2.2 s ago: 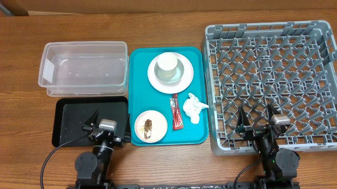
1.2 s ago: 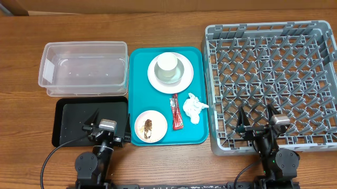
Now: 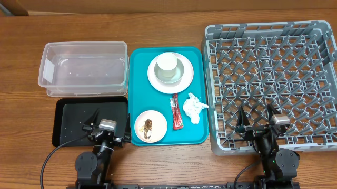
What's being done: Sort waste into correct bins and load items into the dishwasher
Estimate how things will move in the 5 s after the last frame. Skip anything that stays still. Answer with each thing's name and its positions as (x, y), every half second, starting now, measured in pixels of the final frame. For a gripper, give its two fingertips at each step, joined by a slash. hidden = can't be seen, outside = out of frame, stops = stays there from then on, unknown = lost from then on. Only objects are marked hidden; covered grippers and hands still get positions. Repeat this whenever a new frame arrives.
robot's left gripper: (100, 109)/(128, 114) (100, 109)/(128, 114) (100, 109)/(128, 114) (100, 109)/(128, 114) (100, 109)/(128, 114) (100, 104)/(130, 111) (100, 95)/(131, 106) (130, 77)/(151, 90) (159, 92)/(159, 92) (167, 105)/(183, 107) (176, 104)/(179, 105)

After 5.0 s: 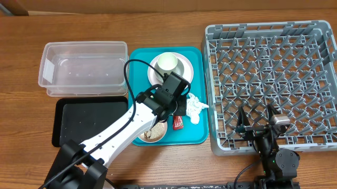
red snack wrapper: (176, 112) (176, 112) (176, 111) (175, 110) (134, 80) (100, 70) (90, 75) (91, 78) stops
robot's left gripper: (176, 104)/(179, 105) (173, 107)/(180, 106) (174, 107)/(178, 107) (177, 103)/(177, 103) (133, 58)/(133, 58) (83, 57)/(83, 57) (81, 66)/(96, 53) (137, 74)/(156, 70) (179, 90)/(198, 94) (178, 98)/(197, 102) (182, 102)/(200, 107)

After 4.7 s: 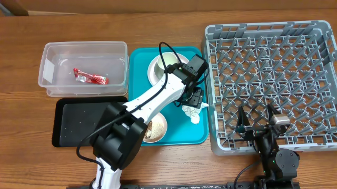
crumpled white napkin: (194, 108) (193, 109) (192, 110) (191, 111) (188, 110) (185, 109) stops
robot's left gripper: (178, 99)/(197, 103) (184, 105)/(202, 111) (182, 109)/(199, 114) (175, 110)/(192, 116) (169, 105)/(188, 111) (184, 97)/(188, 98) (184, 101)/(188, 102) (180, 101)/(192, 103) (178, 100)/(194, 104) (176, 104)/(191, 108) (174, 107)/(190, 111)

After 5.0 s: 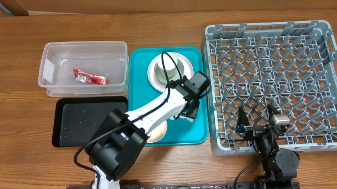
crumpled white napkin: (184, 111) (183, 112) hidden hidden hidden (110, 68) stops
robot's left gripper: (174, 107)/(190, 111) (175, 109)/(189, 113) (177, 111)/(186, 113) (183, 106)/(183, 106) (122, 62)/(122, 62) (100, 68)/(116, 61) (139, 84)/(148, 83) (165, 123)/(165, 123) (164, 125)/(170, 125) (166, 123)/(172, 123) (165, 127)/(172, 127)

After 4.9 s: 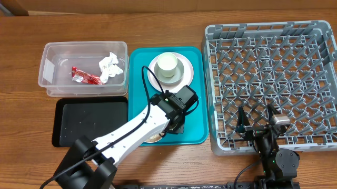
small pale pink bowl: (151, 127) (151, 127) (151, 127) (151, 127) (151, 127) (151, 127) (151, 113) (130, 110) (110, 108) (96, 105) (93, 105)
robot's left gripper: (166, 126)/(172, 127) (164, 128)/(169, 129) (164, 128)/(168, 129) (165, 128)/(167, 128) (165, 128)/(167, 129) (165, 129)/(165, 129) (166, 117)/(166, 117) (144, 106)/(144, 106) (117, 97)/(117, 97) (104, 98)/(104, 98) (93, 100)/(93, 100)

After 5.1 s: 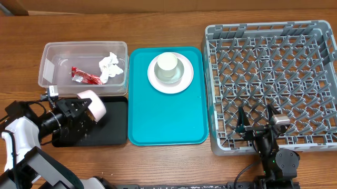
small pale pink bowl: (92, 106) (92, 103) (95, 108) (95, 108) (97, 101) (106, 97) (114, 92) hidden hidden hidden (164, 107)
robot's left gripper: (91, 100)/(91, 100) (89, 98)/(89, 98) (88, 103)/(88, 103) (90, 103)/(90, 103) (87, 100)/(87, 100) (89, 102)/(89, 102) (116, 87)/(116, 87) (173, 104)/(173, 104) (174, 111)/(176, 111) (168, 97)/(181, 98) (173, 78)/(188, 79)

